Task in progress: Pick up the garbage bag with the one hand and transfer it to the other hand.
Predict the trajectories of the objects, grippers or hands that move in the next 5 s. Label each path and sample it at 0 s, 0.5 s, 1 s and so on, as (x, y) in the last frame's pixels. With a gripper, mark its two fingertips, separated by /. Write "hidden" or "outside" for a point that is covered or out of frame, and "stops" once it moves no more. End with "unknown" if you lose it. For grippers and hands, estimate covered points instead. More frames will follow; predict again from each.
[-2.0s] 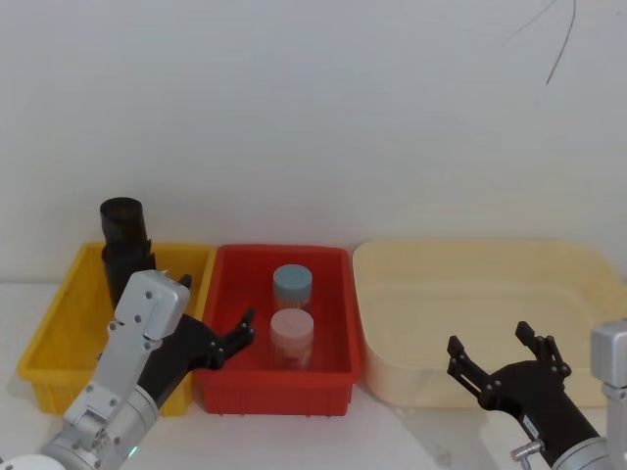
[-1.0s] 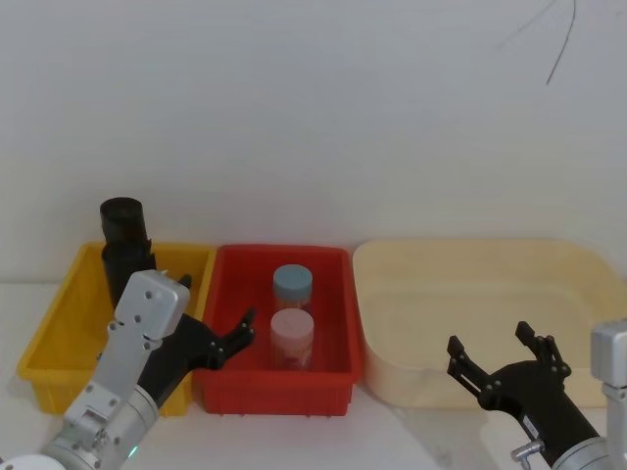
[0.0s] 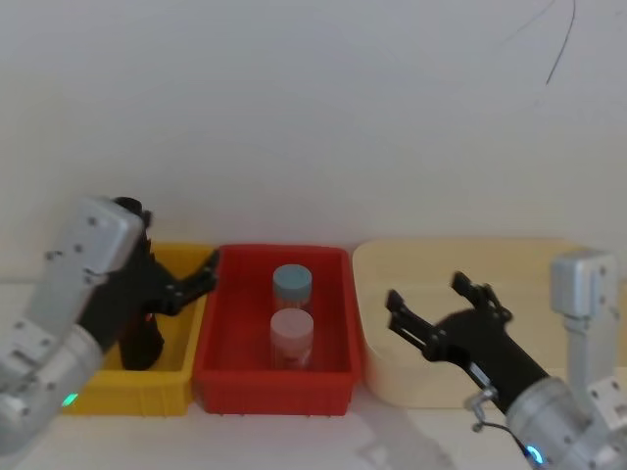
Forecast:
robot's left gripper: (153, 216)/(218, 257) (38, 221)/(108, 261) (27, 223)/(93, 258) (48, 239)/(108, 268) (66, 253)/(121, 276) (92, 255)/(142, 277) (99, 248)/(148, 271) (99, 245)/(149, 268) stops
robot's right gripper: (387, 294)/(450, 274) (288, 278)/(349, 251) (248, 289)/(308, 260) (234, 292)/(293, 261) (224, 294)/(282, 263) (221, 294)/(279, 264) (225, 296)/(281, 266) (240, 314)/(293, 284) (254, 326)/(305, 296) (261, 335)/(310, 305) (259, 338)/(308, 307)

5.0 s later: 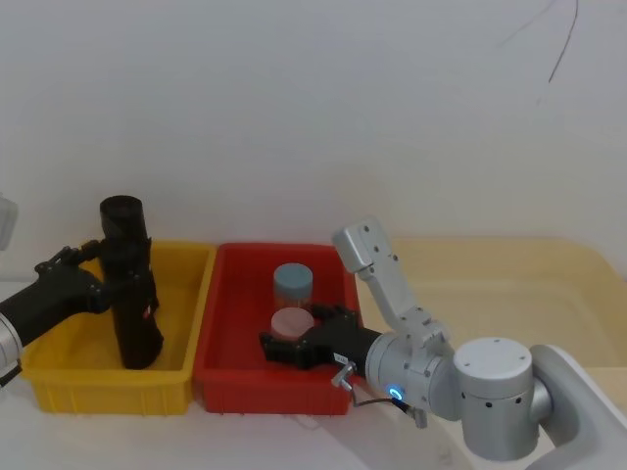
black garbage bag roll: (134, 306) (128, 304) (125, 293) (125, 278) (181, 210) (237, 142) (326, 133) (370, 172) (379, 186) (381, 188) (383, 190)
pink-lidded toothpick jar: (292, 340) (291, 340) (290, 335) (289, 325) (344, 265) (399, 204) (484, 190) (511, 228) (491, 305) stops
robot's left gripper: (101, 244)/(148, 266) (111, 248)/(139, 261) (111, 248)/(138, 260) (111, 221)/(139, 234) (129, 129)/(160, 145) (202, 58)/(233, 78) (318, 71)/(345, 91) (368, 115)/(392, 135) (379, 129)/(402, 149) (382, 133)/(405, 153) (382, 135)/(405, 155)
robot's right gripper: (259, 338)/(308, 307) (266, 332)/(298, 311) (266, 332)/(298, 311) (266, 310)/(300, 290) (286, 235)/(322, 215) (361, 172)/(403, 154) (464, 174)/(509, 159) (489, 206)/(534, 194) (480, 220)/(544, 203) (454, 227)/(515, 204) (390, 245)/(445, 214)

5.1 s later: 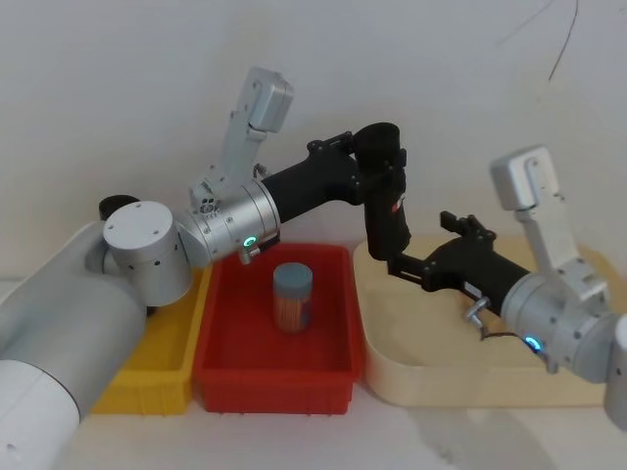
black garbage bag roll: (383, 191) (383, 191) (383, 191) (382, 192) (380, 192) (378, 193) (375, 194) (386, 191) (428, 208) (485, 240) (542, 273)
pink-lidded toothpick jar: (489, 306) (489, 306) (489, 306) hidden hidden hidden hidden (489, 306) (499, 306) (515, 305) (532, 305)
robot's left gripper: (382, 135)/(406, 155) (383, 135)/(406, 155) (383, 135)/(406, 155) (383, 135)/(406, 155) (383, 135)/(406, 155) (383, 135)/(406, 155) (382, 134)/(407, 155) (373, 128)/(415, 164) stops
robot's right gripper: (381, 247)/(436, 216) (378, 238)/(434, 208) (370, 234)/(426, 205) (356, 233)/(411, 203) (343, 226)/(393, 198) (348, 218)/(377, 202) (346, 218)/(375, 202) (351, 216)/(380, 201) (405, 203)/(436, 191) (483, 190)/(537, 178) (525, 186)/(592, 175)

